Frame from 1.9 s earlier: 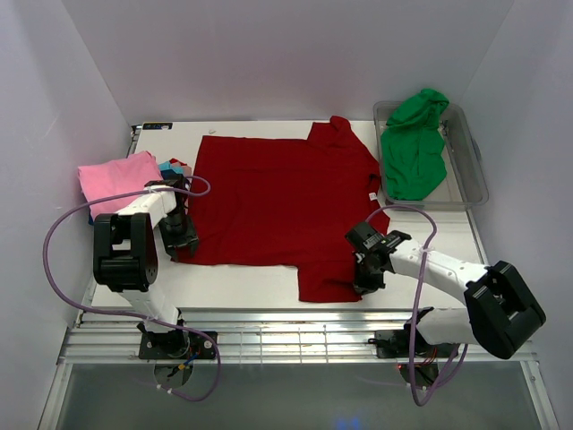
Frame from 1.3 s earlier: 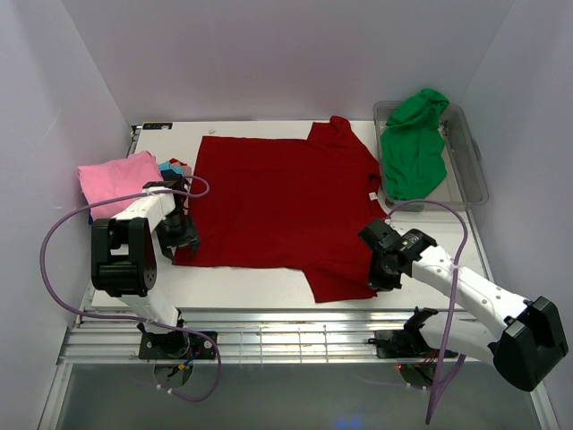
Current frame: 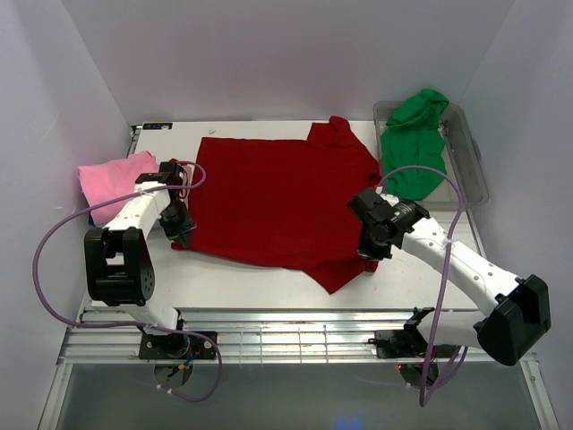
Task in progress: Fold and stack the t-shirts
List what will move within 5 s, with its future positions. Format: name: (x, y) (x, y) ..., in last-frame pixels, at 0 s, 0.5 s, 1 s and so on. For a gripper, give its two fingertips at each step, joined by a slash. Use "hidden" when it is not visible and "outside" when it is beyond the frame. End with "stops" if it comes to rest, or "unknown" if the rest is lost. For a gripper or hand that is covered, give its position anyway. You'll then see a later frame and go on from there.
dark red t-shirt: (287, 202) (288, 197) (287, 190) stops
robot's left gripper: (186, 245)/(186, 245) (189, 230)/(189, 230) (197, 209)/(197, 209) (199, 193)/(199, 193) (190, 198)/(209, 191) (239, 165)/(258, 161) (287, 224)/(304, 223) (289, 227)/(307, 226) (289, 228)/(307, 227) stops
robot's right gripper: (367, 257)/(367, 257) (368, 233)/(368, 233) (374, 210)/(374, 210) (374, 193)/(374, 193) (369, 188)/(375, 188) (357, 184)/(368, 184) (328, 219)/(337, 219) (335, 221)/(336, 221) (336, 217)/(336, 217) (329, 217)/(339, 216) (338, 229)/(338, 229)

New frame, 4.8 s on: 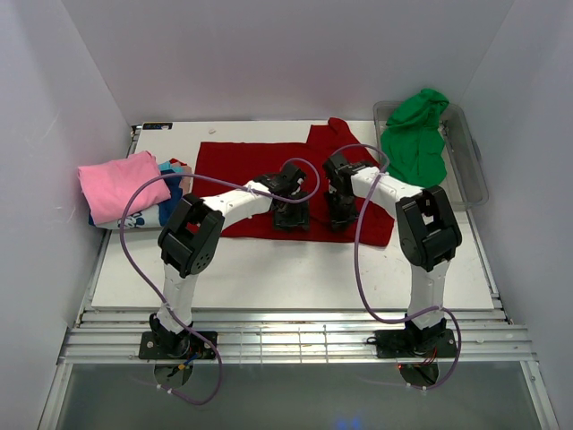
robot's left gripper: (291, 232)/(309, 230) (290, 233)/(309, 231) (290, 236)/(308, 234) (289, 238)/(310, 236) (264, 231)/(287, 230) (242, 241)/(264, 239) (241, 240)/(263, 239) (238, 243)/(261, 241) (242, 237)/(266, 235) (270, 230)/(293, 230) (271, 233)/(294, 233)
robot's right gripper: (335, 231)/(340, 230) (334, 208)/(334, 208) (329, 187)/(334, 186) (346, 173)/(350, 172) (358, 223)/(358, 223) (359, 231)/(359, 231) (366, 230)/(366, 230) (371, 220)/(371, 220) (375, 212)/(382, 211) (375, 238)/(383, 237) (379, 245)/(382, 244)

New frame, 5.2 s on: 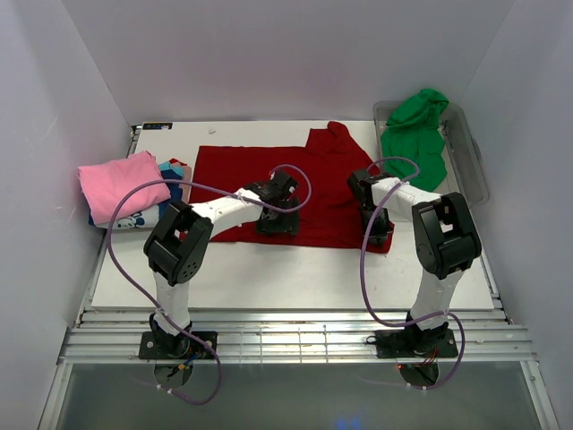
robot's left gripper: (271, 234)/(294, 234) (266, 239)/(289, 239) (265, 241)/(288, 241) (265, 241)/(289, 241) (265, 241)/(289, 241) (265, 242)/(288, 242) (263, 244)/(287, 244) (262, 245)/(286, 245) (271, 232)/(296, 232) (274, 203)/(293, 204) (223, 216)/(223, 216)
robot's right gripper: (381, 244)/(381, 244) (390, 238)/(390, 238) (376, 233)/(387, 233) (370, 240)/(377, 240) (370, 240)/(380, 240) (374, 240)/(376, 240) (380, 234)/(380, 234) (382, 230)/(382, 230) (384, 220)/(395, 220) (365, 204)/(365, 204) (344, 221)/(344, 221)

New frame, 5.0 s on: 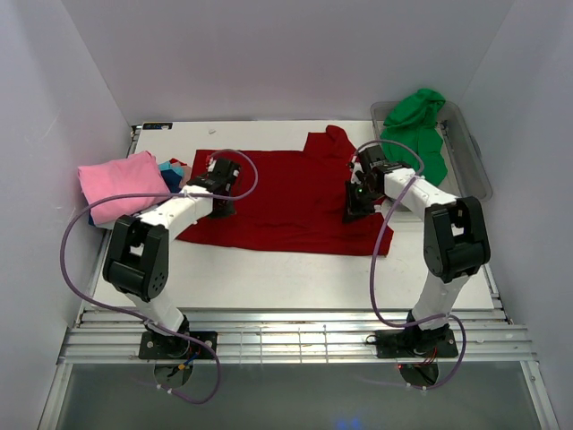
dark red t-shirt: (286, 199) (287, 200) (287, 208) (286, 217) stops
robot's left gripper: (221, 215)/(221, 215) (214, 229)/(214, 229) (212, 241)/(212, 241) (212, 260)/(212, 260) (223, 196)/(228, 194) (200, 178)/(225, 171) (189, 177)/(213, 168) (192, 181)/(215, 172) (193, 180)/(216, 170) (194, 180)/(216, 170) (193, 177)/(214, 165)
robot's right gripper: (343, 222)/(343, 222) (336, 235)/(336, 235) (340, 242)/(340, 242) (340, 253)/(340, 253) (334, 178)/(335, 178) (337, 169)/(347, 169) (345, 148)/(356, 150) (333, 145)/(343, 147) (330, 145)/(341, 148) (341, 147)/(341, 147) (350, 138)/(350, 138)

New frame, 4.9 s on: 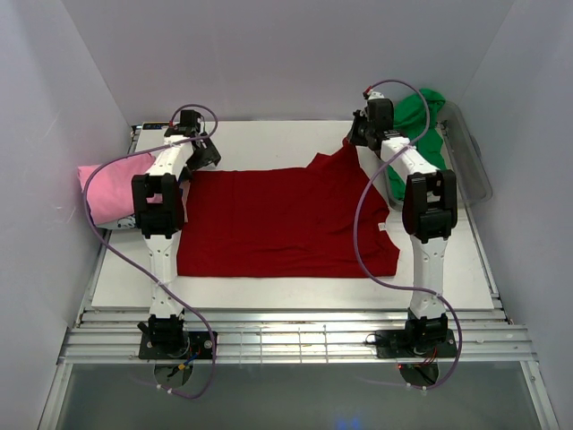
dark red t-shirt: (287, 219) (287, 220) (287, 219) (287, 219) (286, 221) (286, 227) (286, 236) stops
robot's left gripper: (193, 177)/(214, 165) (194, 177)/(207, 170) (199, 174)/(199, 174) (203, 174)/(203, 174) (202, 174)/(202, 174) (198, 191)/(198, 191) (195, 201)/(195, 201) (185, 211)/(200, 207) (197, 190)/(206, 187) (194, 198)/(218, 190) (194, 199)/(218, 191)
robot's right gripper: (350, 137)/(350, 137) (351, 152)/(351, 152) (352, 147)/(352, 147) (356, 145)/(356, 145) (359, 158)/(359, 158) (359, 175)/(359, 175) (365, 189)/(365, 189) (369, 216)/(374, 216) (355, 208)/(360, 208) (337, 198)/(342, 198) (333, 200)/(338, 200)

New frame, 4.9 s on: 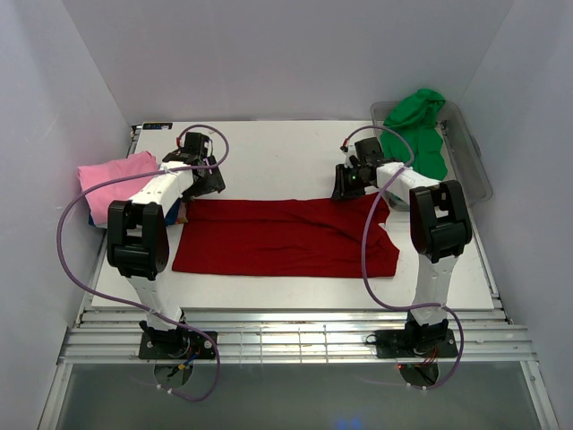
robot's left gripper: (194, 199)/(218, 191) (194, 199)/(218, 191) (193, 204)/(217, 196) (193, 206)/(217, 197) (192, 209)/(216, 200) (196, 207)/(216, 199) (227, 207)/(227, 207) (224, 222)/(224, 222) (223, 231)/(223, 231) (243, 257)/(243, 257) (273, 267)/(273, 267)
robot's right gripper: (333, 199)/(338, 199) (333, 204)/(338, 204) (334, 208)/(334, 208) (329, 222)/(329, 222) (329, 247)/(329, 247) (330, 245)/(335, 244) (346, 224)/(346, 224) (358, 233)/(358, 233) (356, 220)/(356, 220) (342, 186)/(342, 186) (330, 168)/(330, 168)

